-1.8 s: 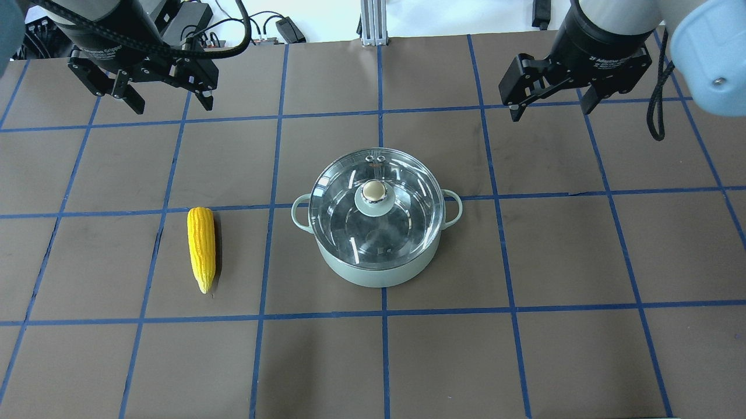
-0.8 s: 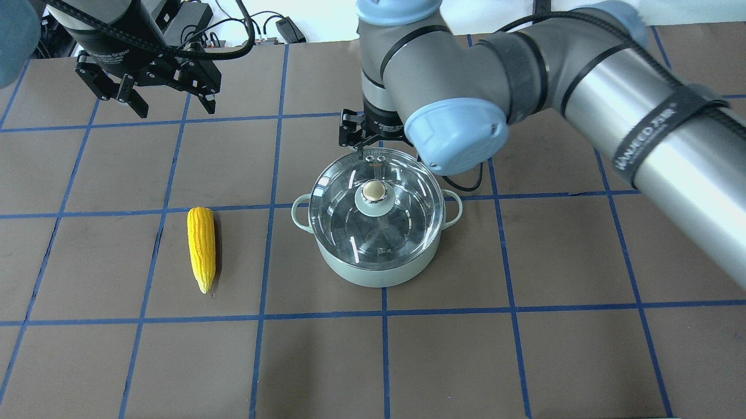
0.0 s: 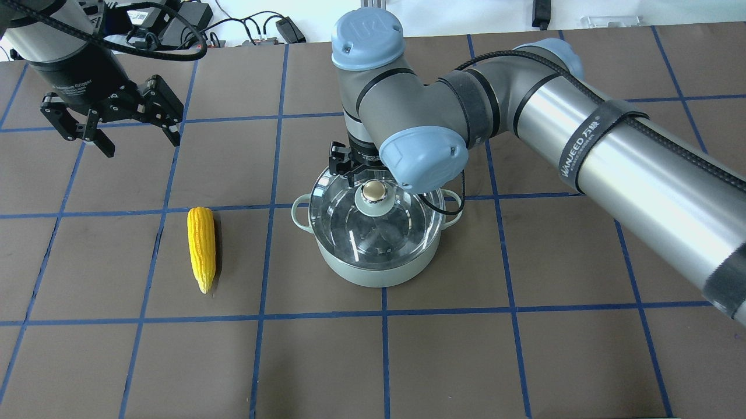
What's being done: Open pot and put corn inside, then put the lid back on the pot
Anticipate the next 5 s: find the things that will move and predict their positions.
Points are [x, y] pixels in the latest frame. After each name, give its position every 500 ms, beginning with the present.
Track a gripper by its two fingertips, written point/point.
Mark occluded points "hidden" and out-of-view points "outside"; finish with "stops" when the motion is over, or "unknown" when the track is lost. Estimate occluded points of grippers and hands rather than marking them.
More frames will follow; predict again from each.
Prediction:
glass pot lid: [377, 208] [377, 208] [376, 208] [376, 203] [379, 195] [424, 168] [517, 151] [543, 165] [548, 170] stops
robot's left gripper: [116, 152]/[176, 142] [121, 177]/[181, 167] [141, 205]/[196, 194] [157, 211]/[208, 201] [173, 217]/[220, 208] [185, 223]/[229, 215] [173, 238]/[214, 231] [169, 241]/[210, 234] [170, 239]/[211, 231] [181, 240]/[210, 234] [196, 240]/[214, 236]
robot's right gripper: [357, 184]/[406, 186] [358, 192]/[406, 194] [358, 195]/[399, 198] [365, 197]/[392, 198] [365, 180]/[393, 182] [411, 149]/[443, 152] [512, 134]/[546, 135] [531, 148]/[566, 147] [536, 152]/[571, 150] stops

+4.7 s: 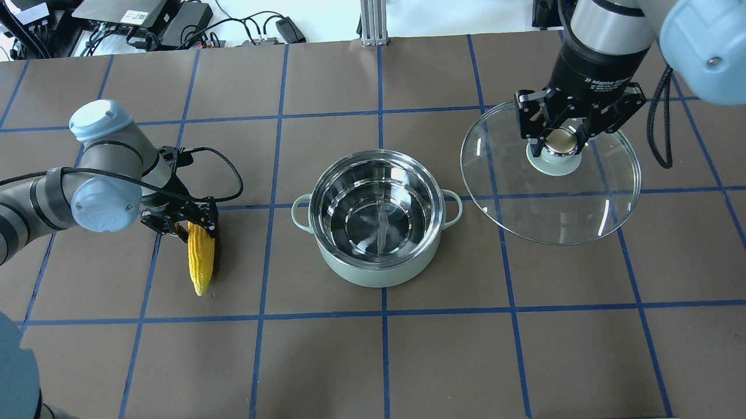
yellow corn cob: [200, 251] [194, 259] [217, 251] [264, 230] [312, 209] [349, 201] [372, 197] [374, 200] [376, 203] [377, 208] [378, 215]
robot's left gripper: [187, 239]/[215, 234] [192, 245]/[207, 242] [188, 234]/[202, 232] [232, 186]/[249, 185] [307, 186]/[324, 186] [346, 179]/[362, 178] [365, 175]/[382, 174] [368, 178]/[383, 178] [364, 190]/[380, 189] [357, 182]/[395, 178] [351, 170]/[398, 165]

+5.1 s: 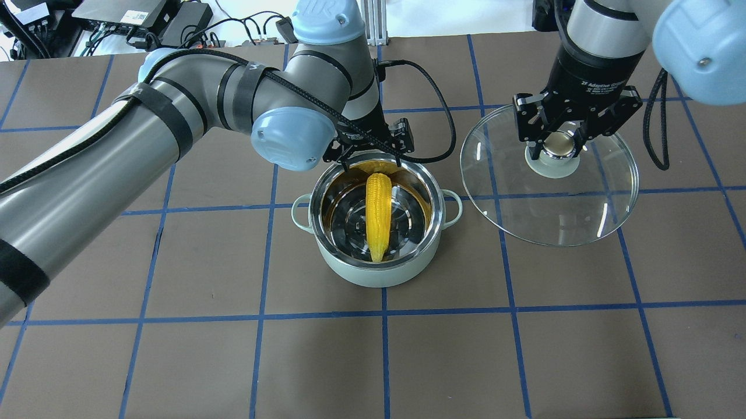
glass pot lid: [549, 173] [491, 182] [433, 191] [380, 199] [377, 202] [374, 204] stops
robot's left gripper: [350, 168]/[397, 163] [307, 148]/[357, 144] [239, 132]/[297, 132] [211, 136]/[270, 134] [187, 141]/[245, 136] [188, 146]/[247, 140] stops
robot's right gripper: [537, 156]/[572, 154] [501, 153]/[534, 152] [399, 173]/[428, 172] [369, 183]/[396, 183] [365, 187]/[392, 188] [363, 191]/[389, 192] [362, 192]/[389, 193] [364, 194]/[391, 195] [365, 197]/[392, 197] [364, 195]/[393, 196] [360, 186]/[403, 185]

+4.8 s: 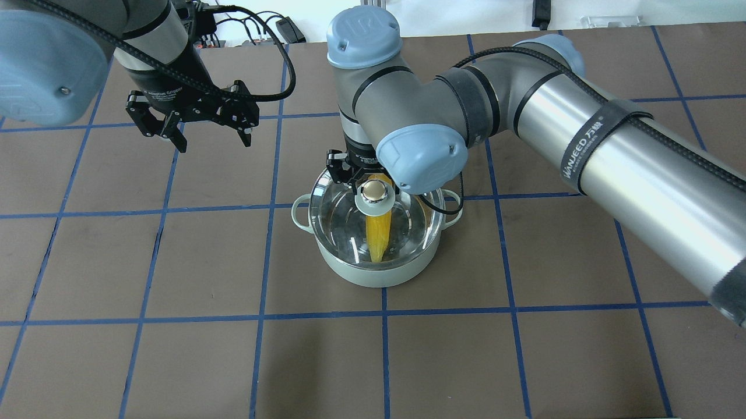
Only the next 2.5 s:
robot's right gripper: [361, 193]/[397, 192] [384, 159]/[440, 157] [424, 145]/[485, 142] [532, 116]/[598, 112] [549, 119]/[614, 115] [548, 121]/[614, 117]

